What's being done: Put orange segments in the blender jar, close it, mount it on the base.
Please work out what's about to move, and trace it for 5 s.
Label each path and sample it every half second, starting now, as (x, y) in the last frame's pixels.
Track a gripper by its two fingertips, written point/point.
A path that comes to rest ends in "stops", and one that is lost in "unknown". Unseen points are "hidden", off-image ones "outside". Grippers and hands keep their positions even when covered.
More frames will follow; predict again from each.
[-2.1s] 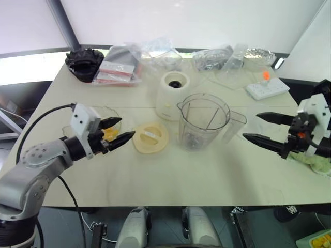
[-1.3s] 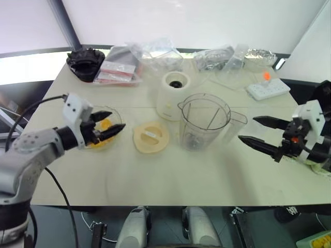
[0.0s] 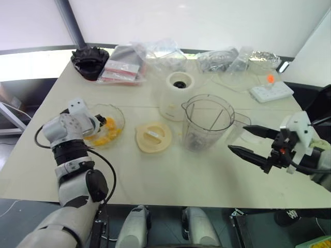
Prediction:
peeled orange piece: (105, 126) (105, 126) (105, 126) (105, 126) (105, 121) (123, 92) (199, 54) (218, 103) (200, 125) (197, 129) (197, 129)
left gripper: (103, 127)/(105, 119) (110, 125)/(106, 119) (115, 123)/(104, 118) (121, 121)/(102, 117) (119, 116)/(101, 113) (128, 88)/(119, 85) (206, 47)/(199, 47) (230, 98)/(224, 92) (228, 107)/(219, 93) (194, 107)/(184, 92) (164, 125)/(154, 110)
right gripper: (228, 146)/(243, 127) (228, 147)/(244, 128) (230, 146)/(246, 127) (232, 145)/(249, 127) (230, 145)/(247, 127) (231, 146)/(248, 128) (233, 152)/(254, 137) (243, 158)/(270, 148) (240, 155)/(267, 143) (252, 152)/(280, 143) (265, 145)/(293, 141)

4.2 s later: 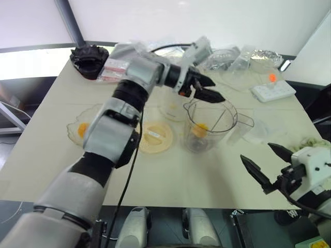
translucent measuring cup: (255, 123) (255, 123) (255, 123) (255, 123) (255, 123) (255, 124) (256, 125) (255, 125) (253, 124) (252, 119) (261, 102)
left gripper: (226, 100)/(216, 85) (173, 111)/(163, 97) (164, 138)/(155, 120) (166, 156)/(157, 135) (166, 157)/(157, 135) (166, 157)/(156, 135) (165, 156)/(155, 134) (165, 156)/(155, 134) (165, 155)/(156, 133) (166, 145)/(155, 123) (166, 138)/(155, 117)
right gripper: (241, 154)/(267, 143) (259, 150)/(289, 144) (266, 142)/(293, 138) (270, 135)/(293, 134) (270, 133)/(292, 130) (271, 131)/(289, 128) (272, 130)/(286, 126) (273, 127)/(282, 124) (272, 124)/(278, 122) (271, 120)/(276, 118) (283, 103)/(288, 100)

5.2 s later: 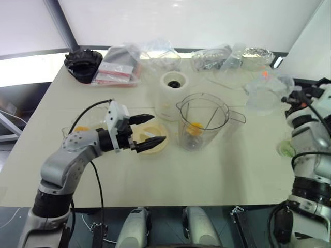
translucent measuring cup: (266, 92) (267, 77) (252, 80) (246, 86) (244, 90) (258, 90) (263, 109) (266, 125) (267, 128) stops
left gripper: (167, 137)/(155, 116) (166, 135)/(154, 115) (164, 133)/(152, 113) (165, 134)/(153, 114) (167, 135)/(154, 114) (167, 134)/(154, 114) (166, 134)/(154, 114) (165, 134)/(153, 115) (164, 135)/(152, 115) (165, 137)/(153, 117) (154, 140)/(147, 120)
right gripper: (291, 93)/(296, 90) (293, 72)/(299, 69) (275, 65)/(280, 61) (265, 67)/(270, 64) (261, 68)/(266, 65) (281, 84)/(286, 80) (285, 109)/(291, 106) (289, 130)/(295, 128) (283, 136)/(300, 131) (277, 138)/(300, 137) (252, 145)/(272, 139)

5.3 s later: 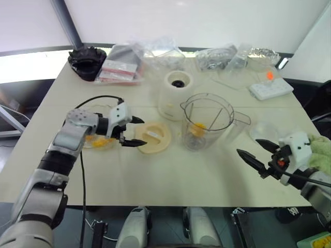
peeled orange piece: (197, 129) (197, 129) (197, 129) (197, 129) (197, 129) (197, 129) (197, 130) (191, 131) (181, 135) (177, 136) (177, 136)
beige blender lid: (152, 137) (152, 137) (152, 137) (154, 138) (156, 139) (157, 128) (155, 115) (173, 87) (192, 90) (192, 109) (186, 117)
clear blender jar: (206, 122) (206, 122) (206, 122) (206, 122) (206, 122) (206, 122) (207, 123) (201, 123) (190, 126) (185, 128) (185, 128)
left gripper: (147, 143)/(144, 122) (150, 139)/(152, 127) (155, 141)/(157, 130) (158, 139)/(160, 132) (159, 138)/(160, 132) (160, 129)/(159, 122) (157, 116)/(156, 109) (175, 88)/(174, 78) (195, 91)/(195, 81) (195, 110)/(197, 101) (188, 119)/(192, 110)
right gripper: (237, 149)/(255, 139) (225, 151)/(244, 141) (223, 154)/(242, 145) (223, 153)/(243, 144) (224, 148)/(245, 140) (227, 138)/(250, 133) (228, 127)/(245, 125) (221, 123)/(231, 121) (210, 123)/(219, 121) (207, 125)/(215, 122) (208, 126)/(215, 123)

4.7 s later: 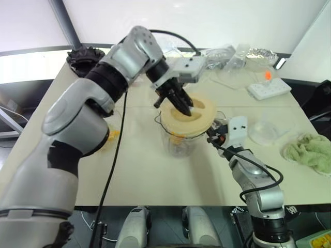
peeled orange piece: (177, 136) (177, 136) (177, 136) (177, 136) (177, 136) (177, 136) (177, 137) (176, 134) (187, 105) (187, 51) (176, 55)
beige blender lid: (188, 114) (185, 118) (189, 119) (189, 119) (187, 118) (185, 118) (182, 119) (182, 115) (195, 78) (193, 5) (181, 12)
clear blender jar: (185, 128) (185, 128) (189, 128) (190, 129) (188, 129) (187, 128) (184, 129) (184, 125) (196, 95) (194, 37) (181, 43)
left gripper: (191, 115)/(193, 106) (187, 121)/(190, 112) (191, 121)/(195, 113) (194, 119)/(194, 111) (194, 117)/(192, 108) (194, 116)/(190, 106) (188, 93)/(181, 83) (157, 81)/(147, 74) (145, 120)/(135, 113) (150, 125)/(140, 118) (150, 130)/(139, 123)
right gripper: (208, 125)/(215, 122) (208, 126)/(216, 123) (212, 127)/(219, 125) (213, 128)/(220, 125) (211, 126)/(218, 124) (209, 125)/(217, 122) (206, 124)/(214, 121) (208, 119)/(215, 116) (221, 88)/(228, 85) (225, 21)/(232, 18) (207, 30)/(214, 27)

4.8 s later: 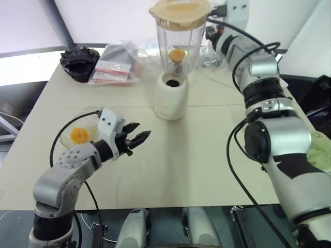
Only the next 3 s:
peeled orange piece: (177, 55) (176, 55) (176, 58) (176, 61) (171, 62) (172, 68) (172, 68)
beige blender lid: (181, 12) (180, 10) (181, 13) (182, 17) (177, 18) (175, 27) (175, 27)
clear blender jar: (182, 43) (180, 42) (181, 46) (182, 49) (177, 51) (176, 57) (176, 57)
left gripper: (151, 131)/(140, 123) (149, 129)/(138, 122) (153, 129)/(142, 122) (156, 130)/(145, 121) (156, 130)/(145, 122) (159, 132)/(148, 124) (159, 132)/(148, 123)
right gripper: (207, 30)/(214, 27) (206, 30)/(213, 27) (208, 35)/(214, 32) (208, 39)/(215, 37) (203, 41)/(209, 39) (200, 46)/(207, 43) (196, 58)/(217, 53)

